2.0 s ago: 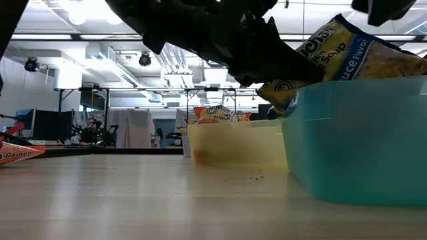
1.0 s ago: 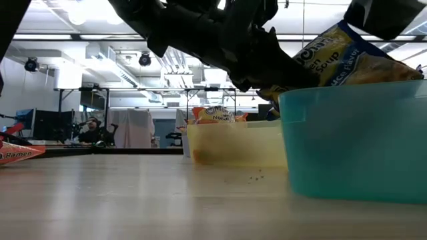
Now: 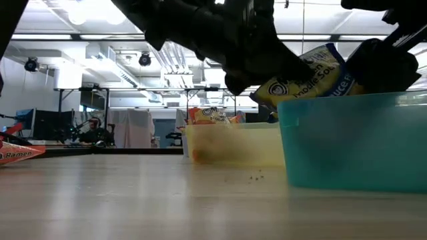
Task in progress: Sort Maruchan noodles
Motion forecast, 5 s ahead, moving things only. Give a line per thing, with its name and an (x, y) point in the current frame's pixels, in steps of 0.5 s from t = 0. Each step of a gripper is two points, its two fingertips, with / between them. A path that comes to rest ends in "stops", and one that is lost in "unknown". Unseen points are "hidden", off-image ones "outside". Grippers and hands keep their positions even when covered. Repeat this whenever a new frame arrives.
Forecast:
teal translucent plastic bin: (360, 142) (357, 141) (355, 141) (354, 141) (354, 141) (354, 141) (354, 141) (350, 141) (343, 140) (349, 139) (345, 140)
blue and yellow ramen packet: (324, 100) (326, 120) (324, 122) (323, 123) (324, 123) (324, 123) (324, 123) (321, 122) (319, 121) (327, 119) (325, 120)
left gripper: (314, 75)/(306, 80) (304, 59)/(288, 77) (299, 63)/(290, 76) (304, 76)/(294, 85) (310, 76)/(296, 88) (319, 84)/(301, 92) (327, 105)/(304, 109) (316, 107)/(297, 109) (303, 97)/(286, 100) (318, 78)/(296, 80) (325, 52)/(309, 54)
right gripper: (426, 100)/(426, 100) (354, 107)/(407, 95) (359, 84)/(414, 55) (372, 84)/(420, 56) (375, 91)/(424, 68) (378, 98)/(426, 76) (383, 108)/(426, 87) (391, 101)/(426, 82) (416, 77)/(426, 64) (426, 105)/(426, 95) (421, 111)/(426, 105)

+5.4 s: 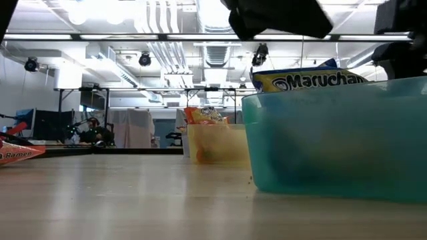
teal translucent plastic bin: (342, 140) (342, 140) (322, 139) (278, 139) (270, 139) stops
blue and yellow ramen packet: (324, 121) (324, 121) (309, 120) (300, 116) stops
left gripper: (330, 31)/(319, 33) (321, 72)/(303, 75) (306, 100)/(283, 103) (285, 109)/(267, 109) (259, 80)/(249, 77) (190, 49)/(183, 45) (92, 24)/(85, 21) (42, 44)/(26, 43) (18, 29)/(3, 26) outside outside
right gripper: (417, 117)/(426, 113) (409, 122)/(426, 122) (396, 129)/(424, 132) (364, 122)/(384, 133) (366, 118)/(392, 132) (367, 108)/(396, 122) (361, 93)/(388, 105) (360, 88)/(384, 100) stops

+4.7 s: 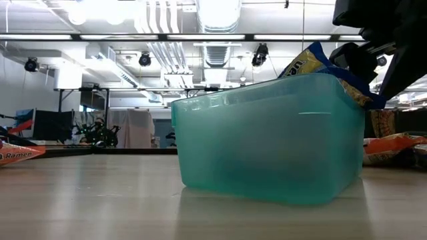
blue and yellow ramen packet: hidden hidden hidden hidden hidden (36, 55) (81, 48) (160, 18) (215, 9) (256, 26) (294, 61)
left gripper: outside outside outside outside outside (30, 5)/(23, 13) (78, 7)/(71, 14) (157, 3)/(150, 6) (208, 0)/(201, 0) (244, 3)/(237, 6) (276, 30)/(266, 40)
right gripper: (360, 88)/(382, 99) (360, 88)/(382, 99) (360, 88)/(382, 99) (360, 88)/(382, 99) (360, 88)/(382, 99) (360, 88)/(382, 99) (358, 84)/(375, 92) (352, 76)/(362, 81) (348, 74)/(357, 79) (351, 78)/(360, 84) (387, 67)/(393, 72)

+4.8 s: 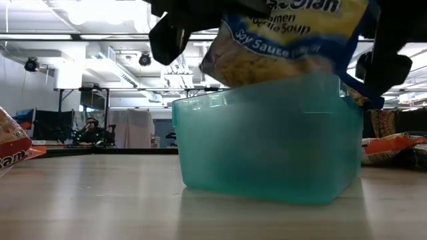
teal translucent plastic bin: (270, 139) (272, 139) (275, 139) (275, 139) (275, 139) (275, 139) (287, 138) (335, 137) (295, 136) (302, 138) (302, 138)
blue and yellow ramen packet: (300, 117) (302, 117) (305, 118) (305, 118) (305, 118) (305, 118) (314, 120) (343, 127) (306, 127) stops
blue and yellow ramen packet: (288, 45) (304, 83) (311, 93) (311, 93) (311, 92) (309, 93) (311, 94) (334, 97) (300, 98) (304, 100) (304, 100)
left gripper: (270, 12)/(262, 23) (285, 57)/(274, 65) (297, 69)/(284, 75) (291, 48)/(262, 66) (253, 44)/(240, 59) (219, 96)/(206, 102) (208, 128)/(194, 134) (217, 118)/(203, 128) (183, 103)/(170, 113) (169, 78)/(157, 84) (182, 66)/(168, 70)
right gripper: (360, 83)/(370, 91) (426, 43)/(426, 43) (426, 43)/(426, 43) (413, 38)/(415, 38) (359, 66)/(370, 68) (364, 107)/(377, 112) (355, 131)/(369, 134) (356, 132)/(373, 136) (337, 127)/(354, 130) (328, 104)/(345, 107) (336, 100)/(354, 102)

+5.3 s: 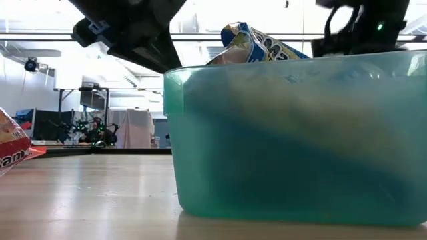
left gripper: (185, 75)/(173, 77) (178, 74)/(165, 77) (171, 76)/(157, 78) (161, 89)/(146, 91) (150, 102)/(136, 103) (154, 103)/(140, 104) (156, 103)/(142, 104) (154, 105)/(141, 106) (152, 109)/(139, 108) stops
right gripper: (344, 100)/(364, 100) (345, 106)/(369, 106) (348, 111)/(375, 111) (350, 117)/(379, 117) (353, 123)/(383, 123) (356, 140)/(386, 140) (360, 146)/(387, 146) (365, 138)/(388, 138) (370, 127)/(390, 127) (377, 130)/(397, 130) (365, 130)/(383, 132)

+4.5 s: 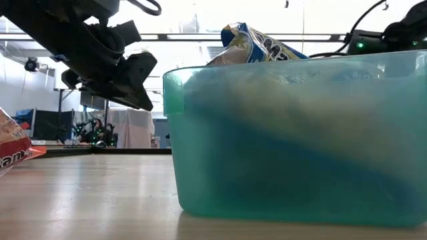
right gripper: (377, 130)/(397, 130) (365, 130)/(383, 132) (359, 122)/(375, 125) (357, 117)/(374, 120) (357, 126)/(374, 129) (357, 135)/(374, 138) (356, 135)/(375, 138) (355, 132)/(376, 136) (354, 130)/(377, 133) (348, 113)/(374, 117) (326, 97)/(352, 100)

